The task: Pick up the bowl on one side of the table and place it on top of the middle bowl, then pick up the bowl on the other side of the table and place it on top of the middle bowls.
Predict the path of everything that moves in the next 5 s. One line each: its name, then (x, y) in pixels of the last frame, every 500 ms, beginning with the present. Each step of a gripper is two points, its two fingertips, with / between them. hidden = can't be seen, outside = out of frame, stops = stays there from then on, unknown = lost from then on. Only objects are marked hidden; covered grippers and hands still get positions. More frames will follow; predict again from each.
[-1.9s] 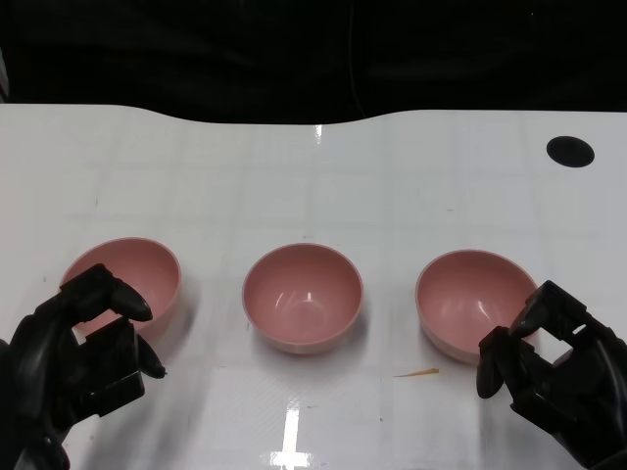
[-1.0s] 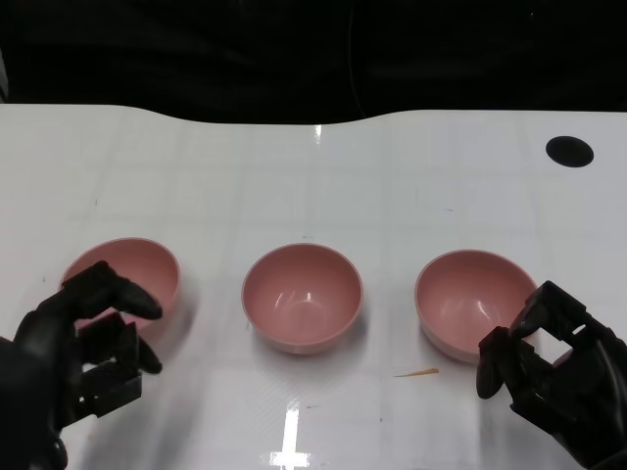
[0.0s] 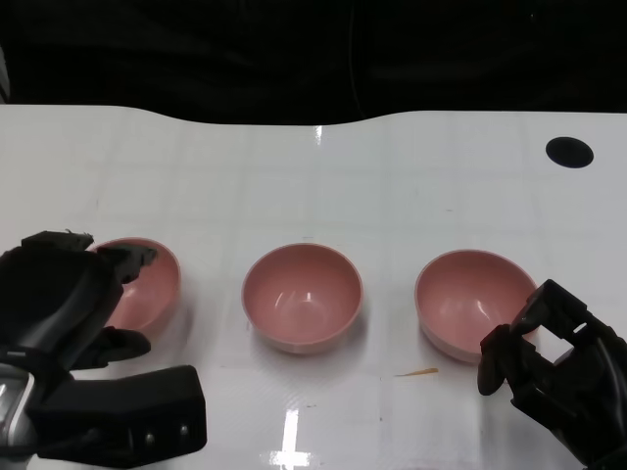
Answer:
pink bowl: (122, 291) (122, 291) (121, 287) (118, 279) (133, 264) (166, 230) (243, 185) (269, 214) (294, 244) (307, 257) (314, 258)
left gripper: (149, 346)/(155, 254) (149, 344)/(157, 260) (149, 343)/(159, 269) (149, 343)/(161, 283) (157, 317)/(170, 262) (173, 281)/(192, 223) (228, 249)/(257, 192) (252, 277)/(283, 227) (275, 306)/(309, 263) (285, 319)/(322, 282) (289, 321)/(326, 286)
right gripper: (484, 392)/(512, 332) (483, 392)/(512, 332) (482, 393)/(510, 332) (480, 393)/(508, 332) (475, 393)/(504, 333) (471, 394)/(499, 333) (471, 394)/(499, 333) (470, 394)/(497, 334) stops

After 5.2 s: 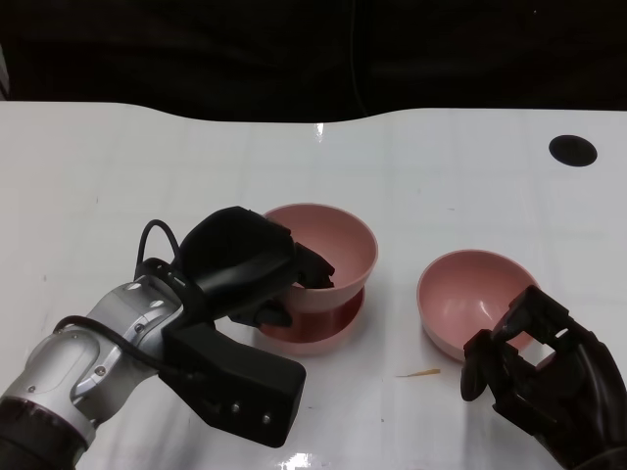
pink bowl: (316, 258) (313, 271) (309, 284) (305, 293) (305, 285) (304, 277) (298, 276) stops
pink bowl: (303, 298) (303, 298) (303, 298) (303, 297) (302, 294) (301, 290) (298, 286) stops
left gripper: (290, 321)/(328, 287) (292, 332)/(327, 287) (293, 344)/(326, 288) (295, 352)/(325, 289) (296, 347)/(324, 292) (297, 342)/(323, 296) (297, 359)/(327, 286) (295, 338)/(324, 266) (292, 317)/(320, 246) (223, 364)/(241, 312) (178, 394)/(190, 352)
right gripper: (466, 398)/(493, 339) (467, 397)/(494, 338) (468, 397)/(495, 337) (469, 397)/(496, 337) (469, 397)/(496, 337) (469, 397)/(496, 337) (471, 395)/(497, 336) (477, 394)/(502, 336) (483, 393)/(506, 336) (476, 371)/(472, 307) (465, 367)/(454, 277)

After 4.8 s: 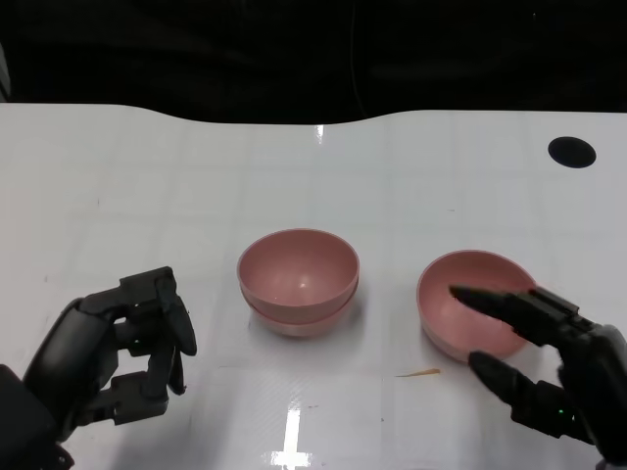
pink bowl: (478, 306) (478, 306) (487, 302) (478, 284) (475, 262) (420, 231) (360, 235) (299, 238) (288, 227) (290, 222) (298, 221)
left gripper: (181, 392)/(193, 352) (173, 397)/(185, 352) (178, 396)/(192, 352) (187, 406)/(191, 359) (192, 412)/(179, 361) (192, 413)/(179, 375) (194, 411)/(177, 363) (196, 409)/(175, 351) stops
right gripper: (471, 357)/(452, 290) (457, 382)/(458, 258) (453, 370)/(444, 275) (451, 349)/(443, 289) (454, 326)/(447, 287) (413, 301)/(403, 265) (368, 304)/(354, 268) (323, 306)/(304, 272) (314, 294)/(294, 261) (315, 288)/(296, 256) (320, 287)/(302, 257)

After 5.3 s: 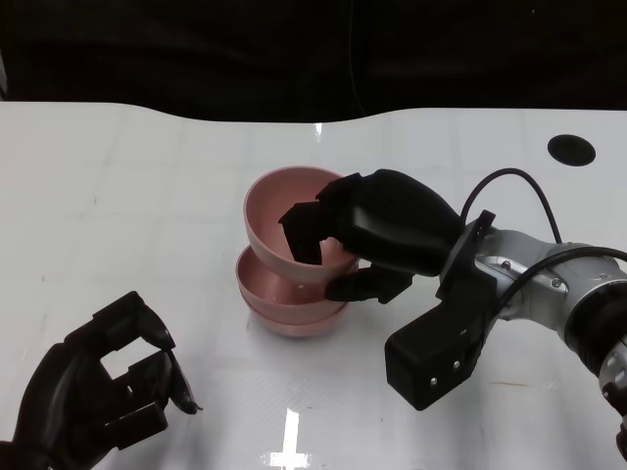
pink bowl: (308, 225) (306, 231) (303, 234) (296, 243) (291, 252) (289, 259) (292, 260) stops
right gripper: (327, 292)/(309, 262) (326, 298)/(308, 268) (324, 300)/(305, 271) (319, 310)/(299, 282) (316, 318)/(293, 289) (317, 323)/(287, 288) (320, 324)/(275, 267) (323, 326)/(262, 246) (332, 336)/(266, 250) (340, 331)/(274, 241) (371, 323)/(309, 239)

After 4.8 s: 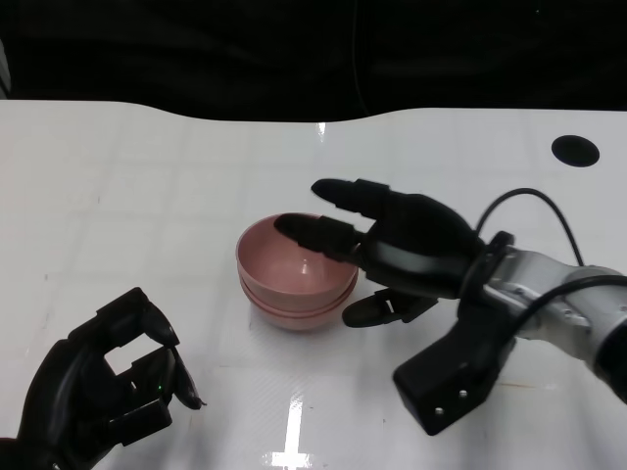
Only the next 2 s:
left gripper: (200, 407)/(177, 344) (196, 403)/(172, 340) (193, 399)/(168, 336) (186, 399)/(160, 337) (188, 402)/(162, 340)
right gripper: (345, 317)/(276, 222) (410, 332)/(358, 265) (475, 348)/(439, 307) (466, 401)/(459, 333) (468, 398)/(484, 317)

